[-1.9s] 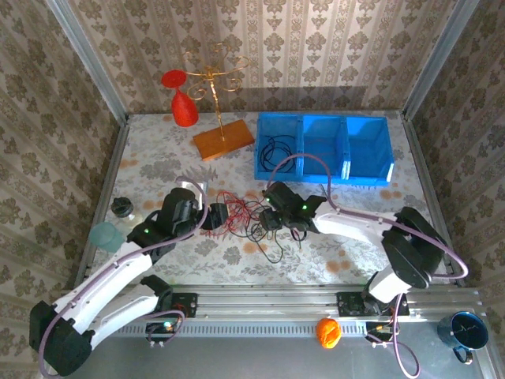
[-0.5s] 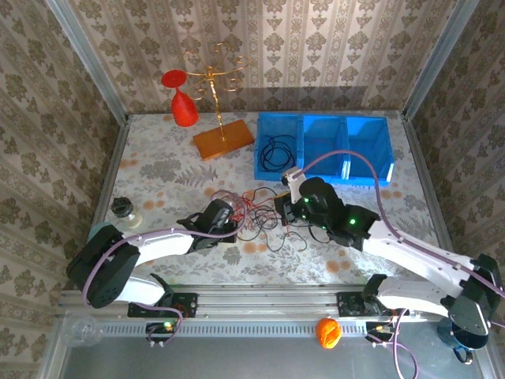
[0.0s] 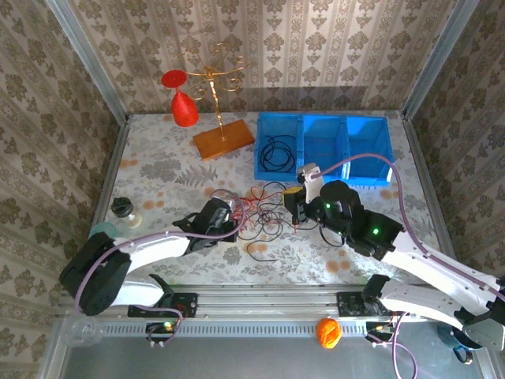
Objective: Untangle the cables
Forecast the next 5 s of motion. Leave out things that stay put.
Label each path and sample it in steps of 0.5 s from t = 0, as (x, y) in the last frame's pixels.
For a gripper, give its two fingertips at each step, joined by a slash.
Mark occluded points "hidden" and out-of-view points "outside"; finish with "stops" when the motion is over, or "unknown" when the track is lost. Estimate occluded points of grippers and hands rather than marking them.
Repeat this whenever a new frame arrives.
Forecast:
long red cable: (249, 212) (248, 213) (243, 218) (241, 220) (241, 218) (240, 216) (238, 216) (237, 217) (238, 217) (240, 216) (241, 215)
short black cable: (264, 224) (263, 227) (262, 230) (261, 232) (256, 217) (246, 200) (240, 203) (239, 206) (241, 201) (246, 215) (235, 243)
thin black cable: (268, 219) (267, 222) (266, 224) (265, 226) (263, 221) (257, 217) (253, 220) (252, 227) (253, 227) (255, 229) (255, 235)
robot's left gripper: (235, 227)/(236, 227) (231, 205)/(243, 209) (254, 195)/(261, 200) (262, 195)/(263, 195) (253, 186)/(254, 186) (239, 167)/(240, 168) (235, 167)/(236, 168) (229, 174)/(229, 174) (219, 178)/(219, 178) (218, 186)/(233, 188) (223, 209)/(239, 212)
robot's right gripper: (285, 191)/(286, 191) (284, 195)/(285, 195) (279, 200)/(280, 199) (277, 202)/(279, 200) (274, 204)/(288, 197) (273, 209)/(286, 203) (244, 207)/(253, 201) (241, 206)/(242, 206) (251, 193)/(251, 192) (262, 181)/(262, 181) (265, 184)/(269, 182)

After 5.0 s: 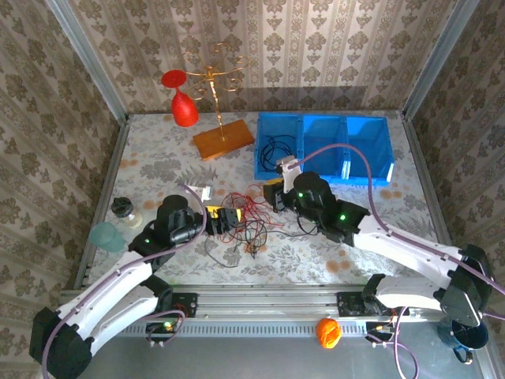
long red cable: (241, 215) (240, 216) (238, 217) (243, 213) (248, 210) (249, 210) (249, 212) (249, 214) (249, 215) (251, 219) (251, 214)
short black cable: (235, 243) (245, 235) (249, 235) (252, 204) (254, 179) (255, 173) (266, 175) (278, 177) (289, 178) (303, 175) (296, 167)
long black cable: (287, 221) (287, 221) (287, 220) (291, 221) (294, 221) (293, 219) (291, 215) (289, 210) (289, 207) (297, 208) (303, 215)
thin black cable: (255, 235) (252, 238) (252, 238) (260, 225) (266, 215) (265, 209) (261, 202) (257, 194) (255, 188) (266, 192) (280, 203)
robot's left gripper: (224, 209)/(239, 212) (220, 197)/(237, 197) (217, 193)/(234, 192) (211, 202)/(231, 201) (236, 215)/(253, 223) (243, 214)/(264, 228) (266, 206)/(275, 213) (250, 197)/(251, 197) (248, 189)/(249, 189) (258, 193)/(259, 194) (241, 197)/(252, 204)
robot's right gripper: (265, 183)/(269, 182) (255, 226)/(268, 213) (242, 224)/(242, 223) (269, 174)/(270, 174) (275, 166)/(275, 166) (276, 163)/(276, 163) (276, 161)/(276, 161) (303, 163)/(304, 163) (334, 175)/(335, 175) (343, 164)/(344, 164) (317, 150)/(317, 150)

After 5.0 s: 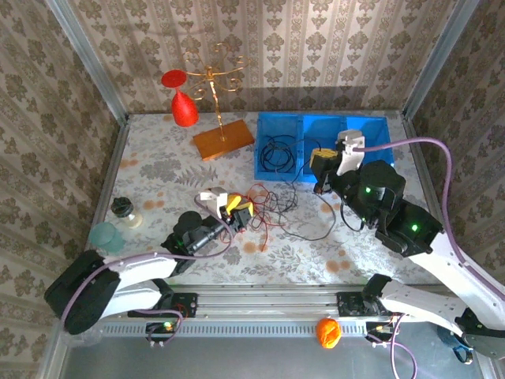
long red cable: (251, 214) (250, 214) (248, 213) (248, 213) (248, 213) (248, 213) (248, 213) (247, 213) (242, 216) stops
short red cable: (245, 208) (244, 207) (243, 207) (242, 207) (242, 207) (242, 207) (242, 207) (242, 207) (241, 208) (238, 208) (236, 204)
short black cable: (296, 167) (298, 138) (300, 108) (297, 106) (291, 122) (284, 137) (290, 140) stops
thin black cable: (280, 203) (282, 208) (285, 213) stops
robot's left gripper: (240, 197)/(251, 204) (241, 200)/(256, 210) (220, 197)/(239, 204) (205, 203)/(225, 209) (202, 208)/(222, 213) (200, 209)/(221, 214) (201, 210)/(222, 214) (204, 210)/(224, 212) (214, 205)/(227, 204) (196, 213)/(211, 210) (191, 217)/(208, 212)
robot's right gripper: (317, 150)/(317, 150) (323, 136)/(323, 136) (329, 96)/(330, 96) (305, 81)/(306, 81) (295, 108)/(296, 108) (293, 140)/(294, 140) (290, 133)/(304, 132) (285, 165)/(299, 162) (259, 205)/(271, 201) (234, 207)/(245, 205) (231, 208)/(232, 208)

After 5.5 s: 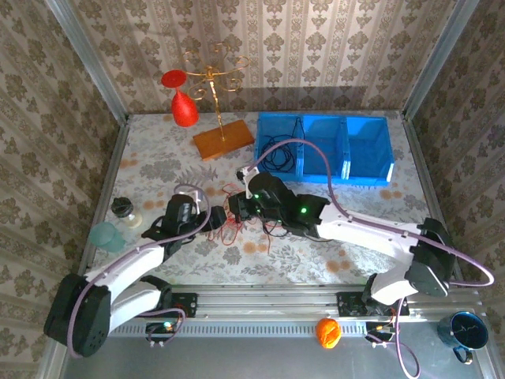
short red cable: (234, 201) (252, 171) (293, 146) (355, 150) (359, 154) stops
long black cable: (308, 218) (308, 219) (308, 219) (308, 219) (308, 219) (308, 219) (308, 219) (307, 219) (305, 217) (299, 204) (291, 194)
robot's left gripper: (207, 216)/(223, 212) (229, 215)/(229, 215) (219, 214)/(236, 212) (207, 211)/(227, 208) (206, 213)/(226, 210) (206, 215)/(226, 212) (228, 213)/(245, 214) (238, 215)/(255, 217) (241, 208)/(257, 212) (248, 206)/(266, 218) (269, 201)/(283, 214)
robot's right gripper: (231, 198)/(231, 198) (255, 179)/(256, 179) (295, 145)/(296, 145) (361, 124)/(362, 125) (365, 131)/(365, 131) (358, 129)/(367, 133) (279, 196)/(292, 194) (274, 211)/(274, 211) (279, 192)/(280, 192) (279, 163)/(280, 163) (273, 150)/(273, 150)

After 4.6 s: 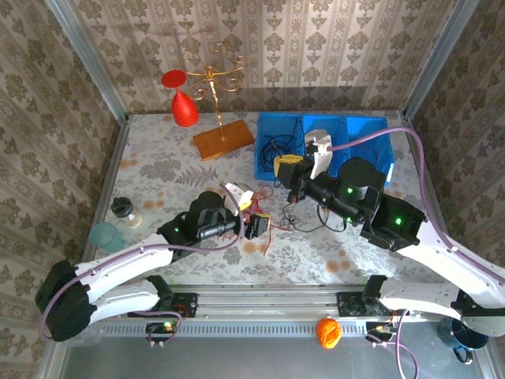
long black cable: (298, 201) (289, 192) (281, 178) (277, 163) (281, 149) (276, 133) (271, 126) (261, 124) (257, 107) stops
thin black cable: (288, 220) (282, 221) (279, 221) (277, 218) (274, 208) (273, 191) (276, 172) (274, 184) (258, 182) (261, 186) (269, 193)
robot's left gripper: (251, 202)/(269, 216) (274, 204)/(282, 212) (273, 190)/(273, 191) (259, 171)/(259, 171) (263, 129)/(263, 129) (267, 100)/(268, 100) (270, 94)/(270, 94) (260, 95)/(260, 95) (252, 77)/(253, 77) (253, 83)/(253, 83) (235, 84)/(236, 84)
robot's right gripper: (278, 158)/(278, 158) (273, 150)/(274, 150) (299, 159)/(300, 158) (305, 171)/(312, 170) (313, 182)/(331, 181) (306, 193)/(327, 191) (285, 203)/(307, 196) (281, 190)/(281, 190) (286, 216)/(297, 212) (269, 201)/(291, 184) (267, 185)/(268, 185)

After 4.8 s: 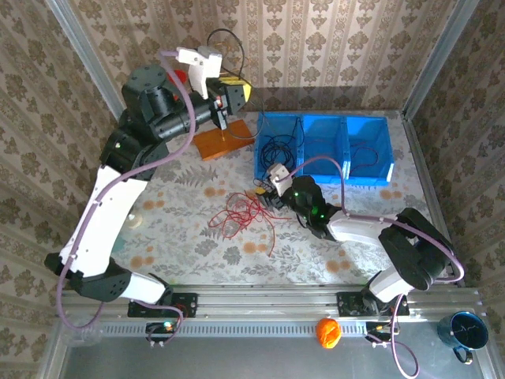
long black cable: (250, 111) (260, 107) (270, 109) (276, 138) (278, 145) (279, 147) (279, 147) (275, 145) stops
thin black cable: (263, 188) (279, 201) (294, 214) (308, 229) (308, 231) (305, 231) (294, 236) stops
robot's left gripper: (248, 85)/(249, 85) (221, 60)/(222, 60) (267, 75)/(267, 75) (276, 117)/(276, 117) (266, 130)/(276, 135) (263, 126)/(280, 137) (260, 120)/(277, 136) (242, 111)/(261, 124) (226, 210)/(243, 217) (250, 216)/(266, 221) (267, 223)/(281, 225)
robot's right gripper: (259, 186)/(276, 172) (278, 209)/(279, 208) (297, 216)/(298, 215) (310, 229)/(311, 229) (310, 230)/(311, 230) (308, 228)/(312, 227) (297, 225)/(307, 223) (291, 204)/(300, 202) (295, 224)/(302, 222) (299, 242)/(302, 241) (300, 243)/(300, 243)

